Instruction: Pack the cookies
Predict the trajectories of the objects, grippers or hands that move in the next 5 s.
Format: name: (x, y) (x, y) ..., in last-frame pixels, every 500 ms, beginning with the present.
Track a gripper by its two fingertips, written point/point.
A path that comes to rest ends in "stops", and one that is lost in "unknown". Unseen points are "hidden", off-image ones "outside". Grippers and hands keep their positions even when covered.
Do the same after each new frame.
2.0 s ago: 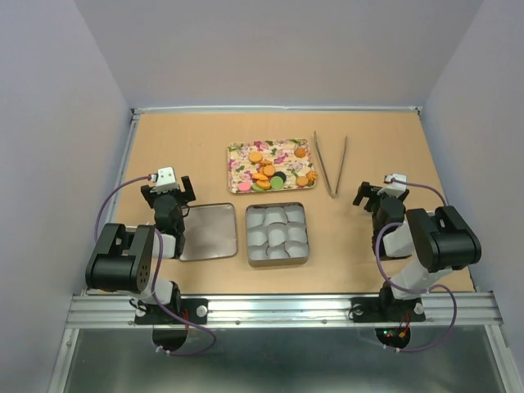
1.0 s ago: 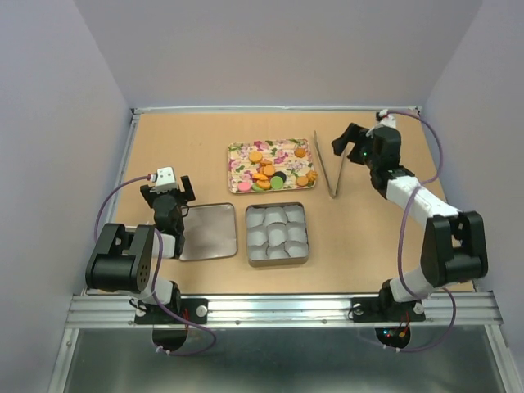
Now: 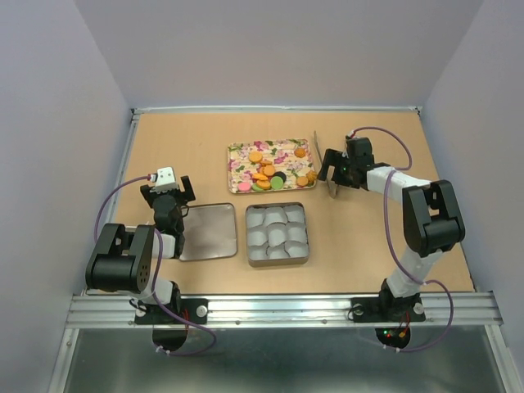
metal tongs: (331, 165) (331, 165) (331, 165) (327, 163) (329, 166) (334, 140) (315, 141) (301, 182) (292, 181) (288, 173) (283, 165)
robot's left gripper: (157, 185)/(183, 179) (157, 185)/(183, 179) (157, 185)/(183, 179) (157, 185)/(183, 179) (157, 185)/(183, 179) (160, 127)/(186, 119) (205, 126)/(224, 120) (182, 154)/(205, 145) (168, 162)/(192, 151) (157, 160)/(185, 151) (154, 161)/(182, 153)
robot's right gripper: (318, 177)/(340, 182) (321, 176)/(344, 180) (319, 172)/(341, 175) (321, 172)/(340, 173) (325, 172)/(334, 172) (331, 148)/(340, 148) (315, 141)/(322, 142) (297, 188)/(305, 188) (292, 197)/(300, 196) (286, 177)/(296, 177) (281, 173)/(293, 173)

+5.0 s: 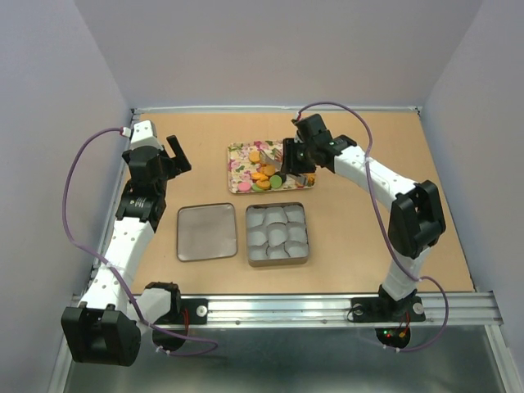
metal tongs: (283, 165) (280, 167) (279, 168) (284, 160) (290, 167) (297, 206) (298, 221) (296, 221) (288, 204) (276, 181) (269, 167)
orange fish-shaped cookie: (266, 162) (266, 162) (267, 161) (271, 151) (274, 154) (276, 193) (275, 213) (273, 219) stops
robot's left gripper: (154, 161)/(182, 153) (154, 162)/(182, 153) (154, 162)/(182, 153) (148, 164)/(175, 153) (141, 165)/(168, 152) (155, 163)/(182, 153) stops
robot's right gripper: (281, 172)/(293, 172) (279, 174)/(291, 173) (278, 177)/(289, 176) (279, 161)/(289, 160) (295, 176)/(304, 175) (298, 226)/(306, 225) (299, 229)/(307, 228) (295, 229)/(309, 228) (289, 204)/(302, 203) (277, 190)/(292, 188) (266, 158)/(280, 156)

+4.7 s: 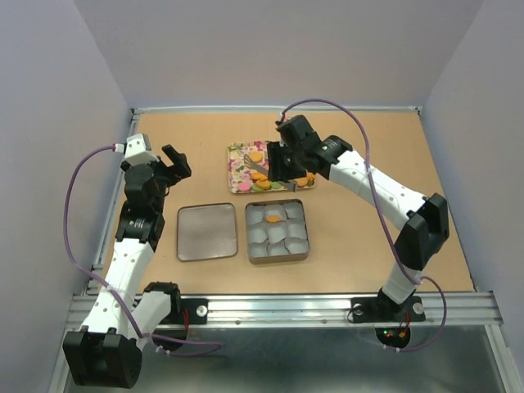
metal tongs: (271, 171) (268, 164) (267, 160) (269, 162) (270, 163) (290, 172) (315, 195) (316, 206) (315, 214) (312, 215) (316, 213)
round orange cookie: (255, 156) (255, 156) (256, 156) (258, 157) (260, 157) (277, 162) (296, 182) (296, 194) (294, 202) stops
robot's right gripper: (271, 176)/(285, 174) (266, 163)/(280, 160) (265, 167)/(278, 164) (267, 170)/(277, 168) (270, 171)/(279, 169) (290, 140)/(300, 138) (316, 200)/(326, 198) (318, 221)/(327, 220) (313, 218)/(322, 217) (313, 221)/(323, 220) (316, 217)/(329, 216)

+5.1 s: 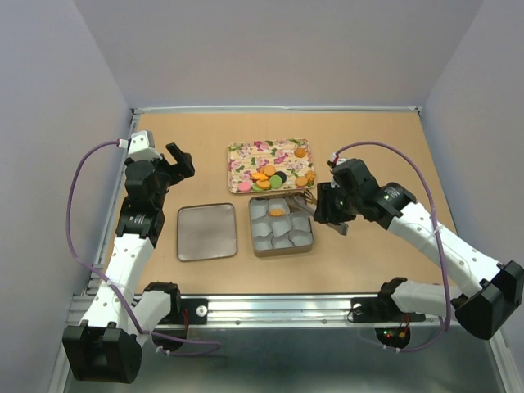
metal tongs: (317, 212) (313, 191) (310, 171) (309, 160) (307, 161) (307, 157) (306, 153) (307, 156) stops
orange swirl cookie: (300, 152) (300, 152) (300, 152) (300, 152) (300, 152) (300, 150) (300, 147) hidden hidden (297, 150) (295, 143)
robot's right gripper: (316, 216)/(330, 215) (317, 200)/(332, 199) (308, 176)/(321, 175) (309, 163)/(321, 163) (306, 167)/(317, 166) (306, 164)/(318, 163) (306, 157)/(317, 156) (305, 162)/(317, 161) (307, 164)/(318, 162) (302, 169)/(313, 168) (302, 169)/(311, 168)

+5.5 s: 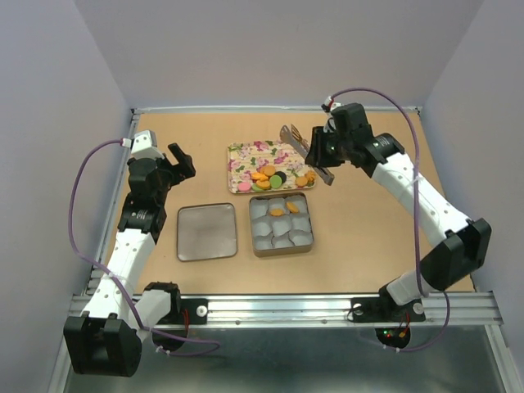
metal tongs: (306, 154) (287, 206) (282, 215) (281, 218) (281, 218) (278, 201) (273, 183) (278, 178) (283, 176) (283, 180) (285, 173)
orange swirl cookie: (292, 135) (264, 192) (259, 202) (258, 207) (258, 212) stops
robot's left gripper: (163, 165)/(189, 156) (162, 164)/(189, 155) (162, 165)/(189, 156) (163, 165)/(189, 156) (163, 165)/(189, 156) (163, 165)/(189, 156) (163, 165)/(189, 156) (158, 137)/(185, 128) (159, 143)/(186, 134) stops
robot's right gripper: (305, 162)/(313, 162) (286, 219)/(293, 218) (280, 224)/(287, 223) (282, 223)/(290, 221) (279, 223)/(292, 221) (276, 210)/(289, 208) (273, 191)/(287, 188) (283, 178)/(298, 175) (282, 182)/(295, 179) (282, 184)/(292, 182) (285, 173)/(294, 170)

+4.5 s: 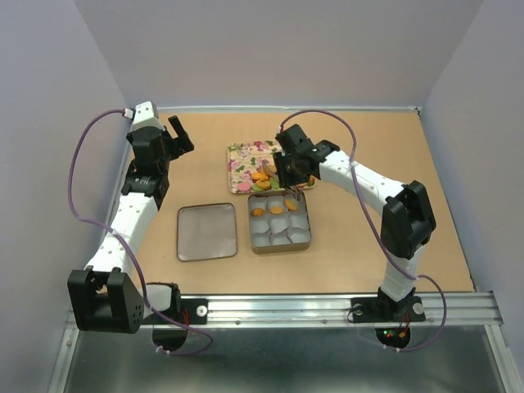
metal tongs: (282, 180) (284, 171) (296, 193) (306, 215) (307, 225) (304, 227) (299, 204) (307, 177) (323, 171) (323, 176) (324, 182)
round orange cookie: (271, 170) (273, 162) (279, 183) (283, 203) (283, 216) (280, 224) stops
robot's left gripper: (159, 143)/(186, 134) (159, 143)/(186, 134) (154, 141)/(180, 131) (143, 109)/(174, 102) (148, 116)/(178, 110) stops
robot's right gripper: (282, 184)/(292, 182) (284, 174)/(294, 171) (301, 181)/(311, 179) (306, 220)/(314, 219) (308, 235)/(316, 234) (304, 234)/(313, 232) (300, 225)/(311, 223) (296, 181)/(308, 179) (320, 172)/(332, 173) (321, 180)/(333, 180) (322, 189)/(333, 190)

